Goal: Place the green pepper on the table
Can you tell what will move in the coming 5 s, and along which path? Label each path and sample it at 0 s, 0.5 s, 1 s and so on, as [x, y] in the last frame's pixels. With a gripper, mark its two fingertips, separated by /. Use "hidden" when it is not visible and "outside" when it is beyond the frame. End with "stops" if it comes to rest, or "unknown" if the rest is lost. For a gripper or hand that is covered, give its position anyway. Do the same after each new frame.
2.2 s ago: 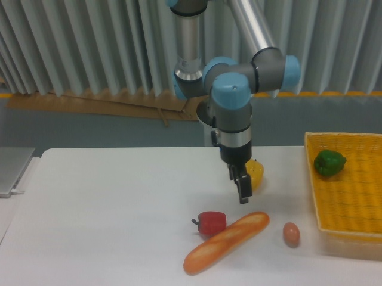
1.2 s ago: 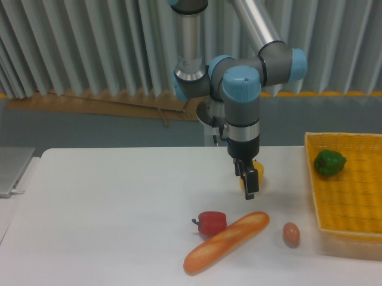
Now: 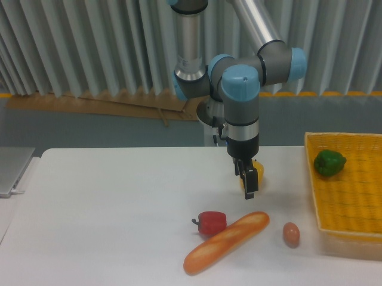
gripper: [249, 198]/[239, 176] [249, 198]/[240, 176] [251, 197]/[241, 176] [253, 197]/[244, 175] [259, 197]/[249, 175] [266, 194]/[255, 173] [271, 192]/[259, 171] [283, 183]/[269, 161] [307, 169]/[294, 146] [326, 167]/[311, 146] [346, 173]/[333, 151]

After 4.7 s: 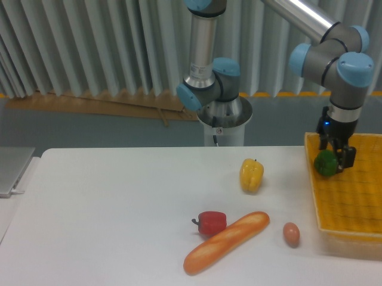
gripper: [340, 171]/[323, 150] [349, 175]/[337, 153] [344, 178]/[335, 155] [343, 167]/[334, 144] [342, 164]/[335, 140] [333, 170]/[327, 147] [329, 173]/[324, 150] [331, 173]/[326, 150] [330, 171]/[327, 158] [335, 171]/[332, 158] [333, 165]/[330, 152]

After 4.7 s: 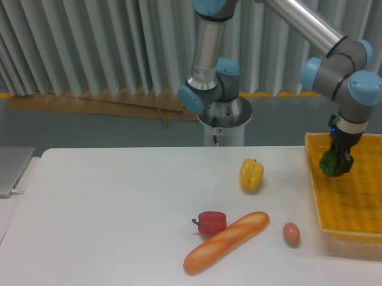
green bell pepper: [335, 163] [326, 158] [296, 163] [269, 169] [243, 179] [231, 188] [232, 193] [237, 198] [238, 200] [238, 202] [237, 203]
gripper: [336, 171]/[333, 157] [327, 165]/[324, 152] [297, 169]/[295, 156] [270, 177]/[267, 164] [240, 185]/[237, 172] [228, 197]/[226, 183] [229, 202]/[227, 188] [235, 206]/[233, 192] [238, 208]/[235, 193] [238, 211]/[235, 190] [238, 212]/[234, 187]

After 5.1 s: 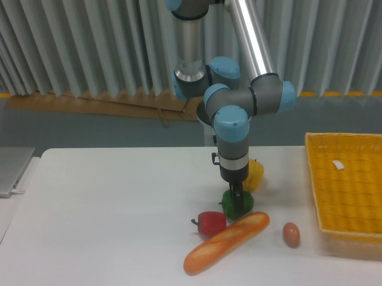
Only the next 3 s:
gripper: [238, 212]/[234, 187] [248, 209]/[242, 185] [250, 189]/[243, 165] [252, 175]/[245, 153] [252, 174]/[245, 152] [235, 177]/[229, 155] [235, 168]/[229, 145]

